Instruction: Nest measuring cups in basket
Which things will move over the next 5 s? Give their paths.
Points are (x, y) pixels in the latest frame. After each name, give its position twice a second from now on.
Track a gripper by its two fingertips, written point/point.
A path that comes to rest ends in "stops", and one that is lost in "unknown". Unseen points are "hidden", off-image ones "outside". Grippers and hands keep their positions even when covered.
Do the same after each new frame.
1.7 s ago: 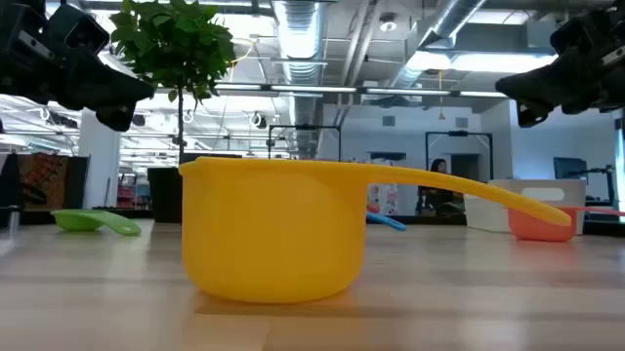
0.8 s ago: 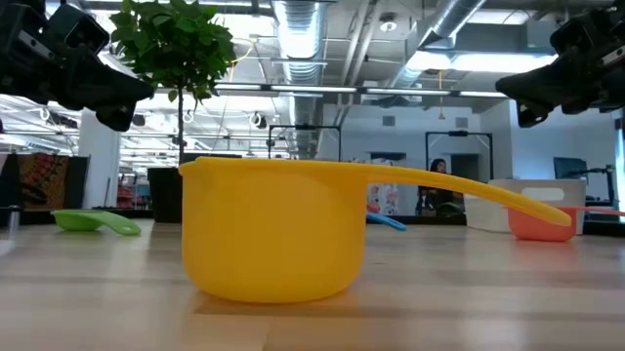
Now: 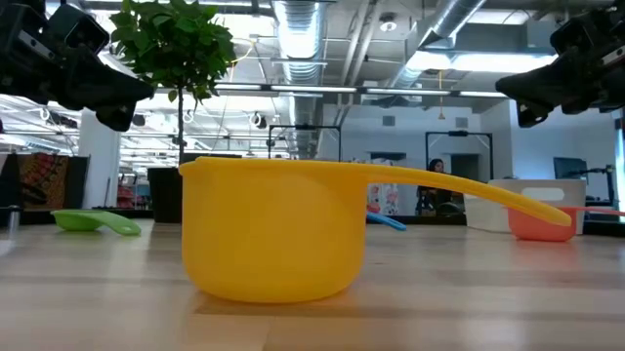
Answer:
robot's left gripper: (149, 90)/(149, 90) (149, 90)/(149, 90) (168, 77)/(168, 77) (171, 87)/(171, 87) (182, 89)/(182, 89) (229, 98)/(229, 98) (216, 92)/(216, 92) (244, 106)/(245, 105) (211, 164)/(235, 144) (150, 98)/(181, 77) (184, 160)/(243, 124)
robot's right gripper: (502, 86)/(499, 89) (502, 86)/(499, 89) (502, 86)/(499, 89) (501, 71)/(498, 74) (483, 68)/(483, 70) (485, 110)/(485, 110) (477, 110)/(478, 110) (513, 94)/(514, 96) (534, 47)/(539, 58) (531, 44)/(539, 60) (561, 39)/(566, 55)

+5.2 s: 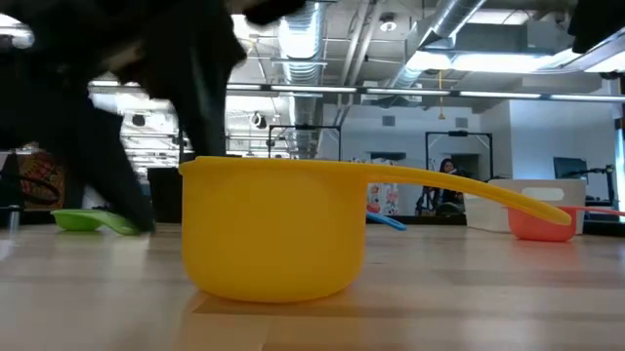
yellow measuring cup: (295, 223) (312, 177) (448, 83) (578, 41) hidden hidden hidden hidden (616, 153) (609, 157) (609, 162)
robot's left gripper: (160, 236)/(224, 205) (238, 241)/(242, 240) (417, 123)/(417, 123) (544, 70)/(544, 70) outside outside outside outside outside (598, 173)/(598, 173) (591, 177)/(605, 170)
robot's right gripper: (570, 37)/(575, 54) (600, 23)/(600, 40) outside outside outside outside outside outside outside outside outside

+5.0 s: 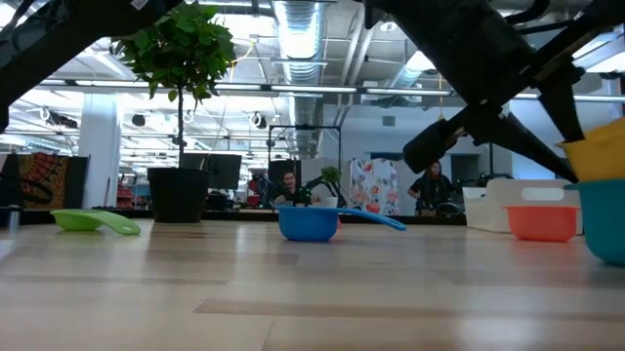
yellow measuring cup: (609, 162) (608, 191) (607, 203) (609, 203) (612, 203) (615, 204) (615, 204) (615, 204) (613, 204) (610, 204) (607, 205)
teal measuring cup: (616, 220) (607, 220) (603, 220) (605, 220) (608, 220) (611, 220) (611, 220) (611, 220) (609, 221) (605, 221) (602, 221)
robot's left gripper: (591, 177)/(605, 170) (523, 151)/(559, 132) (444, 40)/(462, 20) (451, 81)/(464, 65) (535, 59)/(548, 43) (562, 141)/(579, 127) (566, 186)/(585, 175) (569, 225)/(589, 217) (597, 223)/(619, 211) (613, 222)/outside (574, 209)/(594, 195)

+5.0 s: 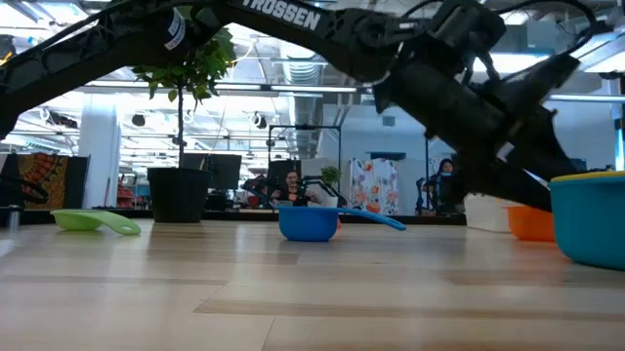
purple measuring cup: hidden hidden hidden hidden hidden hidden (15, 122) (228, 66) (405, 57) (483, 78) (541, 104)
robot's left gripper: (574, 209)/(594, 195) (465, 128)/(480, 119) (348, 122)/(357, 119) (123, 108)/(115, 93) outside outside outside (223, 87)/(223, 87) (387, 80)/(387, 80) (501, 95)/(502, 95) (551, 132)/(551, 131)
robot's right gripper: outside (585, 50)/(589, 65) (564, 23)/(570, 43) outside/(578, 25) outside/(559, 23) outside/(541, 24) outside/(538, 17) (544, 13)/(549, 23) (582, 5)/(584, 13) (602, 12)/(604, 20) outside

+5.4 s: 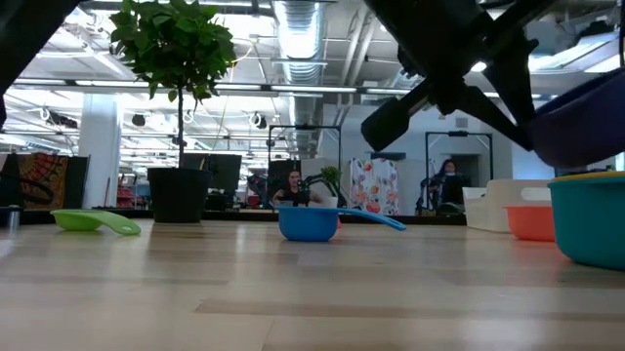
yellow measuring cup: (607, 205) (609, 205) (609, 206) (609, 206) (609, 206) (594, 208) (576, 211) stops
teal measuring cup: (602, 221) (603, 221) (603, 221) (603, 221) (603, 221) (589, 221) (573, 220) stops
purple measuring cup: (588, 125) (600, 163) (609, 193) (609, 195) (609, 196) (594, 198) (576, 200) stops
robot's left gripper: (540, 144)/(541, 143) (538, 148)/(558, 134) (558, 135)/(585, 116) (403, 102)/(420, 92) (348, 108)/(357, 104) (268, 87)/(273, 86) (242, 104)/(246, 105) (277, 102)/(283, 98) (279, 122)/(288, 116) (277, 127)/(286, 122) (259, 132)/(269, 127)
robot's right gripper: outside outside outside outside outside outside (492, 139)/(492, 141) (521, 110)/(523, 113) (574, 191)/(584, 189) (550, 202)/(561, 201) (557, 204)/(557, 204)

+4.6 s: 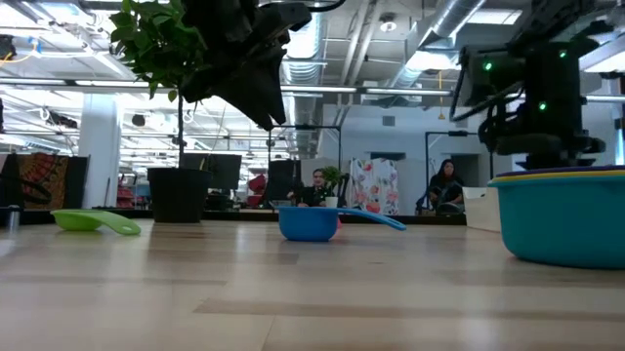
coral measuring cup: hidden hidden hidden (569, 107) (571, 139) (573, 170) (574, 189) stops
blue measuring cup: (318, 222) (318, 222) (318, 222) (318, 222) (318, 222) (318, 222) (318, 222) (318, 222) (313, 219) (297, 221) (301, 221)
robot's left gripper: (276, 127)/(285, 122) (258, 132)/(267, 127) (258, 129)/(267, 123) (250, 122)/(259, 116) (250, 120)/(258, 114) (249, 121)/(258, 114) (248, 123)/(256, 116) (300, 159)/(307, 154) (305, 225)/(312, 220) (313, 212)/(313, 212) (320, 189)/(322, 188)
robot's right gripper: (551, 207)/(560, 205) (549, 189)/(549, 189) (531, 116)/(530, 116) (569, 121)/(566, 122) (553, 130)/(548, 133) (559, 128)/(544, 136) (523, 109)/(512, 122) (507, 56)/(508, 76) (548, 63)/(551, 82) (570, 59)/(574, 75) (573, 59)/(577, 73)

